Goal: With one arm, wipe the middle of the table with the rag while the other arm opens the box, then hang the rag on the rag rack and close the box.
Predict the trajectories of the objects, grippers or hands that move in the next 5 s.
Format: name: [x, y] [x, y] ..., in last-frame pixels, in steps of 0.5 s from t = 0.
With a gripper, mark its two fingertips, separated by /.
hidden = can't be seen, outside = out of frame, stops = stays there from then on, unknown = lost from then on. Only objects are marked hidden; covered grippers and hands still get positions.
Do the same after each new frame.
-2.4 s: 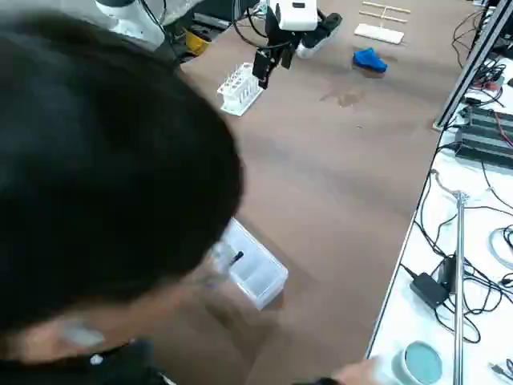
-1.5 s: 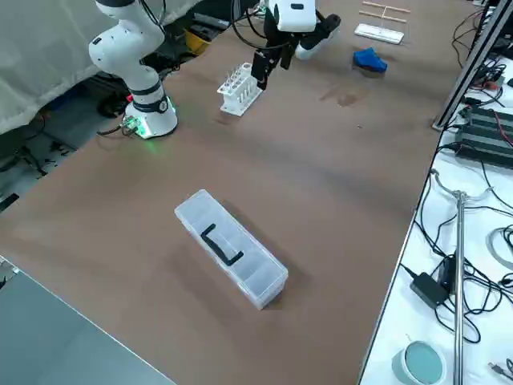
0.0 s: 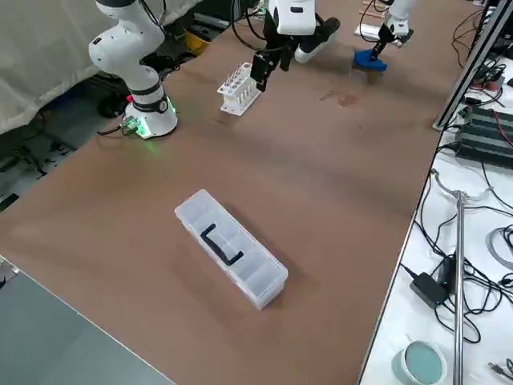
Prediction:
blue rag: [370, 60] [364, 66] [358, 75] [352, 86] [348, 93] [351, 88] [353, 83] [356, 81] [359, 82] [344, 93] [339, 96]
left gripper: [258, 89]/[263, 91] [260, 88]/[265, 90] [259, 114]/[264, 116] [256, 158]/[261, 160] [252, 195]/[257, 197] [247, 206]/[252, 209] [241, 217]/[246, 220] [237, 223]/[242, 226] [235, 220]/[240, 223] [222, 221]/[228, 224] [208, 226]/[214, 229]
right gripper: [370, 59]/[374, 61] [364, 63]/[368, 64] [359, 70]/[363, 71] [352, 79]/[356, 81] [348, 86]/[352, 88] [351, 83]/[355, 84] [355, 80]/[359, 81] [358, 78]/[362, 80] [360, 79]/[364, 80] [344, 89]/[348, 90] [338, 91]/[342, 93]

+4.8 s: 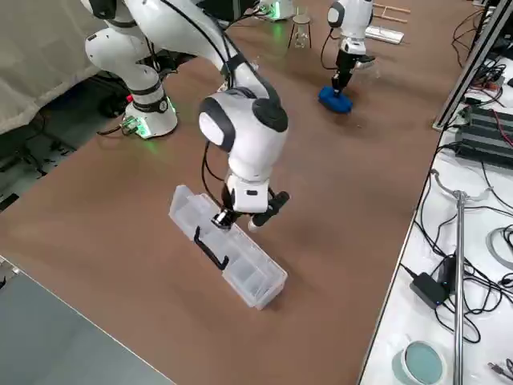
blue rag: [335, 99] [344, 91] [354, 82] [364, 65] [377, 36] [390, 7] [394, 3] [395, 5] stops
clear plastic box with black handle: [228, 247] [224, 251] [220, 254] stops
left gripper: [215, 222]/[220, 225] [198, 231]/[204, 235] [182, 241]/[188, 244] [192, 226]/[198, 229] [241, 175]/[247, 177] [291, 124]/[296, 126] [291, 112]/[297, 113] [264, 127]/[269, 129] [211, 170]/[216, 172] [159, 213]/[163, 216] [147, 236]/[152, 240]
right gripper: [334, 95]/[338, 96] [344, 86]/[348, 88] [355, 78]/[359, 80] [361, 73]/[365, 75] outside outside outside outside outside outside outside

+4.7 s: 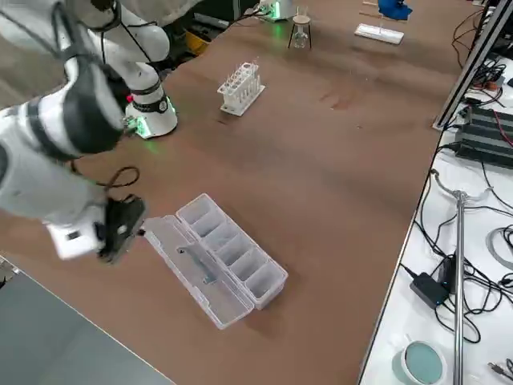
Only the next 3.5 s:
clear plastic box with black handle: [216, 258] [218, 256] [220, 254] [224, 252] [228, 250] stops
left gripper: [138, 230]/[142, 233] [153, 240]/[158, 244] [169, 250]/[174, 254] [193, 227]/[198, 231] [217, 204]/[222, 207] [242, 176]/[247, 179] [270, 131]/[276, 133] [289, 98]/[295, 99]

